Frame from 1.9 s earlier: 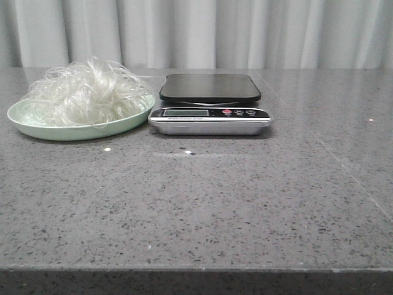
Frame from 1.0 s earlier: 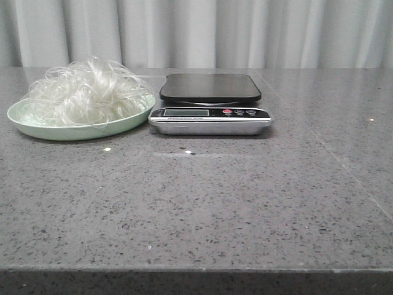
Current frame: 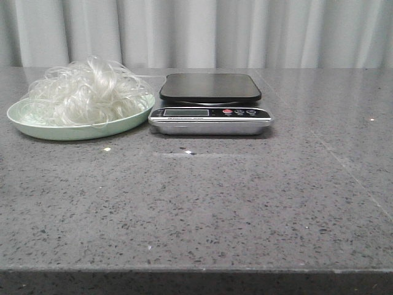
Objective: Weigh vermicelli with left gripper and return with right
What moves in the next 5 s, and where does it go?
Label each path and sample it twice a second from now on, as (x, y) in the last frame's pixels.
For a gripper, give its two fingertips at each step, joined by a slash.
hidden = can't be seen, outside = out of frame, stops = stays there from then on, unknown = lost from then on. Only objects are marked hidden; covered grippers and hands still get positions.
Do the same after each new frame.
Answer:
white vermicelli bundle: (89, 94) (89, 94) (88, 97) (87, 91) (183, 39) (205, 61) (206, 68) stops
left gripper: outside (20, 10)/(72, 4) (51, 54)/(98, 56) (85, 74)/(113, 79) (180, 13)/(197, 17) (192, 35)/(232, 37) outside outside outside outside outside

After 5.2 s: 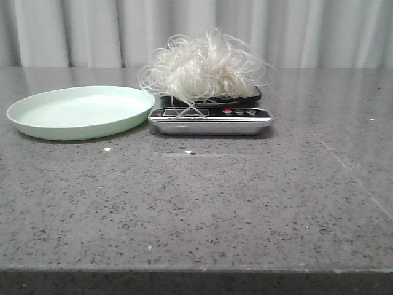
white vermicelli bundle: (206, 68) (206, 68) (206, 68) (204, 72) (145, 19) (80, 93) stops
right gripper: outside outside outside (176, 68)/(227, 61) outside (48, 68)/(103, 71) outside outside outside outside outside

